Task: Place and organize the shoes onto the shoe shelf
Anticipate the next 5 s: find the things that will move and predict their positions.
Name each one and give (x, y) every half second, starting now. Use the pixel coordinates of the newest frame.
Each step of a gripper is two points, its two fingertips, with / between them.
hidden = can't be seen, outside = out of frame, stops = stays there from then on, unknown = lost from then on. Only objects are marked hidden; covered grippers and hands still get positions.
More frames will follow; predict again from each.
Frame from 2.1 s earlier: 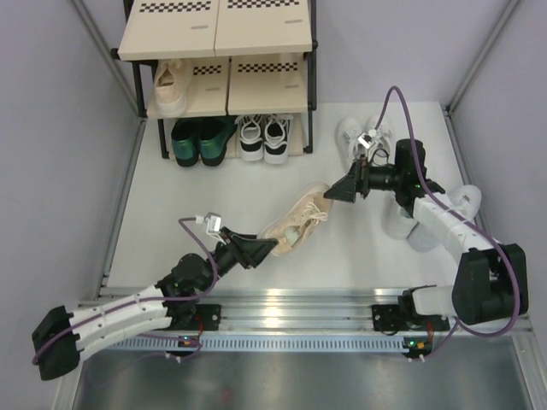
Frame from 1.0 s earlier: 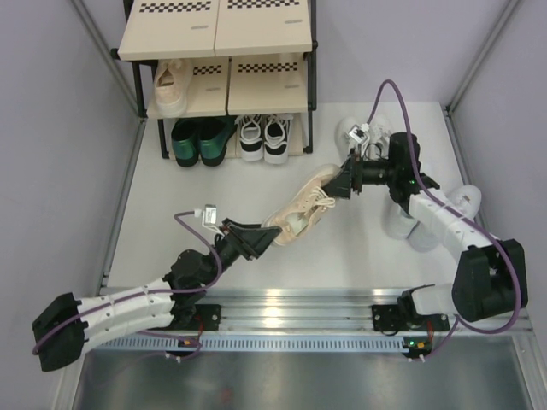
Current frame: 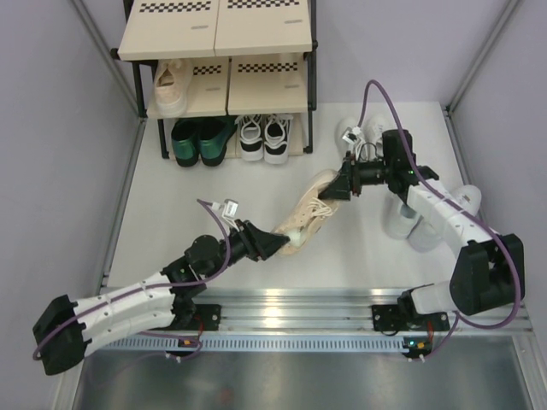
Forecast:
beige lace-up sneaker: (309, 212) (296, 211) (275, 194) (246, 147) (221, 109) (210, 94) (209, 88) (208, 83) (207, 84) (206, 85) (205, 88)
robot's left gripper: (280, 236)/(288, 237) (275, 238)/(282, 238) (251, 224)/(257, 222) (230, 176)/(234, 168) (211, 140)/(211, 128) (202, 113)/(201, 99) (202, 114)/(202, 99) (202, 116)/(200, 89) (199, 116)/(197, 88) (194, 116)/(192, 89) (192, 121)/(191, 93)
robot's right gripper: (318, 196)/(321, 190) (316, 198)/(322, 184) (338, 183)/(352, 166) (348, 193)/(360, 177) (347, 194)/(360, 178) (349, 194)/(361, 178) (352, 192)/(365, 176) (354, 191)/(368, 175) stops

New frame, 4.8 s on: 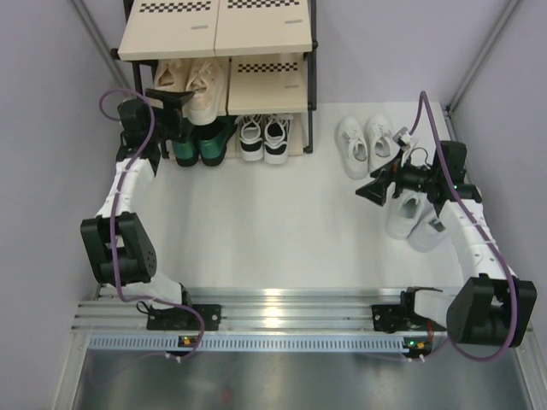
robot's left gripper: (193, 121)/(192, 94) (192, 122)/(191, 95) (193, 122)/(191, 97) (191, 120)/(187, 98) (189, 127)/(186, 106) (185, 131)/(185, 110) (178, 130)/(182, 109) (205, 190)/(218, 180) (250, 243)/(273, 240) (246, 254)/(269, 250) (244, 257)/(267, 251)
robot's right gripper: (357, 190)/(371, 174) (357, 190)/(371, 174) (357, 190)/(371, 174) (357, 190)/(371, 174) (358, 191)/(371, 174) (359, 190)/(373, 173) (359, 191)/(373, 174) (370, 170)/(391, 156) (356, 156)/(379, 142) (350, 150)/(363, 134) (354, 150)/(361, 141)

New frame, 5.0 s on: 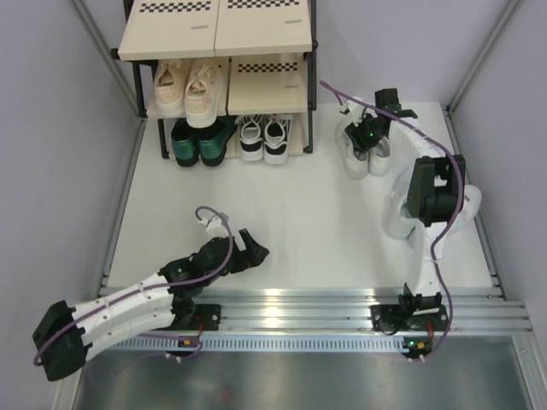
white sneaker: (352, 147) (352, 149) (350, 176) (348, 195) (345, 199) (337, 201) (323, 205) (310, 209) (313, 220) stops
robot's left gripper: (245, 257)/(267, 251) (261, 252)/(278, 245) (304, 236)/(321, 232) (335, 228)/(351, 223) (345, 224)/(359, 218) (336, 221)/(341, 218) (301, 227)/(306, 225) (293, 235)/(295, 239) (295, 245)/(295, 250) (288, 239)/(291, 244) (287, 240)/(289, 242)
robot's right gripper: (354, 150)/(361, 141) (359, 145)/(359, 144) (362, 163)/(363, 163) (359, 190)/(359, 190) (353, 194)/(353, 194) (353, 198)/(354, 198) (345, 215)/(359, 196) (334, 195)/(342, 181) (325, 199)/(325, 190) (326, 192)/(327, 188) (323, 194)/(324, 190)

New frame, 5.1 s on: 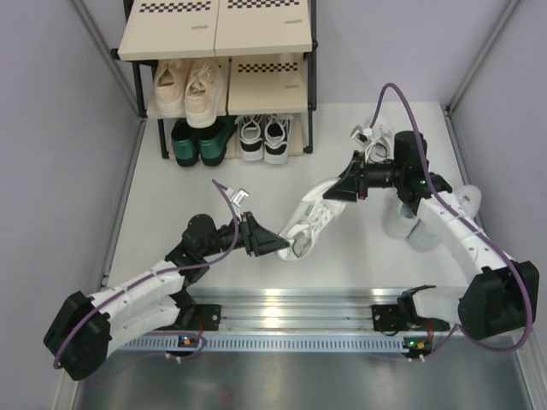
beige lace-up sneaker: (204, 91) (204, 91) (204, 91) (204, 90) (204, 87) (204, 84) (204, 80) stops
white sneaker: (312, 219) (302, 217) (280, 184) (259, 123) (255, 90) (256, 83) (256, 76) (255, 74) (253, 76) (251, 78) (250, 81)
robot's left gripper: (286, 241)/(289, 242) (277, 241)/(280, 243) (263, 224)/(267, 224) (249, 151)/(252, 146) (252, 113)/(254, 105) (253, 98)/(256, 89) (252, 98)/(256, 87) (247, 102)/(252, 86) (244, 101)/(248, 91) (240, 103)/(244, 90) (235, 108)/(241, 89)
robot's right gripper: (323, 194)/(324, 191) (325, 198)/(332, 182) (347, 193)/(359, 175) (353, 196)/(365, 179) (354, 196)/(366, 179) (355, 196)/(367, 178) (356, 195)/(368, 178) (358, 194)/(370, 177) (359, 194)/(372, 176) stops

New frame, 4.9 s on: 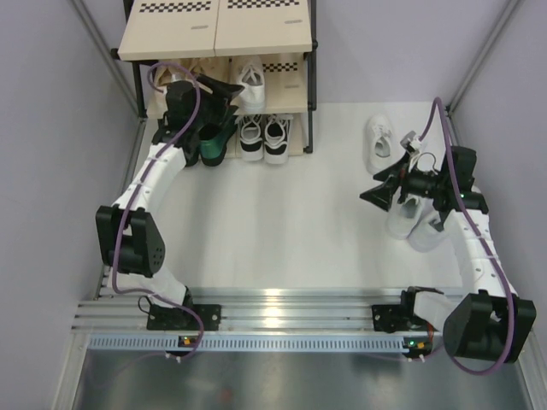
white sneaker: (379, 144) (379, 144) (379, 144) (379, 144) (371, 162) (337, 208) (317, 232) (304, 235) (285, 236) stops
robot's left gripper: (236, 107)/(241, 88) (226, 149)/(238, 135) (217, 210)/(234, 203) (223, 234)/(236, 227) (235, 238)/(244, 225) (274, 232)/(285, 229) (284, 219)/(295, 216) (282, 222)/(285, 219) (257, 221)/(261, 219) (263, 221)/(265, 219) (263, 221)/(265, 218)
robot's right gripper: (361, 194)/(374, 176) (370, 181)/(390, 168) (386, 151)/(408, 145) (384, 147)/(393, 145) (382, 160)/(382, 160) (356, 199)/(356, 199) (330, 226)/(330, 226) (326, 225)/(326, 224) (331, 241)/(328, 209) (333, 265)/(321, 232) (322, 260)/(317, 227)

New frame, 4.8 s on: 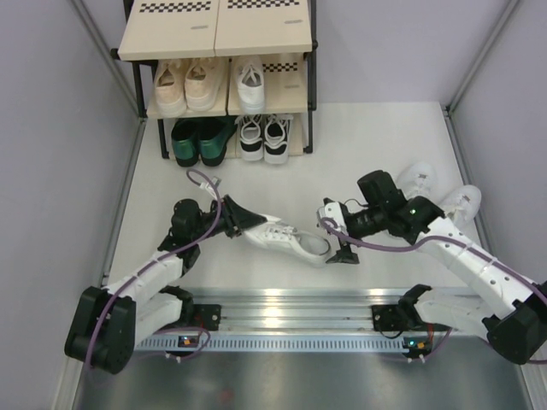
white sneaker: (285, 239) (286, 238) (286, 234) (287, 219) (293, 187) (299, 156) (298, 125) (295, 100) (289, 88) stops
robot's left gripper: (263, 221)/(266, 218) (262, 220)/(265, 217) (263, 215)/(266, 212) (261, 211)/(263, 208) (261, 208)/(263, 205) (194, 176)/(219, 177) (186, 215)/(211, 213) (188, 218)/(212, 215) stops
robot's right gripper: (326, 261)/(317, 227) (317, 247)/(319, 217) (310, 238)/(315, 219) (306, 224)/(306, 221) (302, 218)/(302, 218) (320, 158)/(320, 157) (315, 117)/(315, 117) (313, 94)/(313, 94) (300, 83)/(300, 83) (293, 81)/(296, 82) (277, 72)/(294, 73)

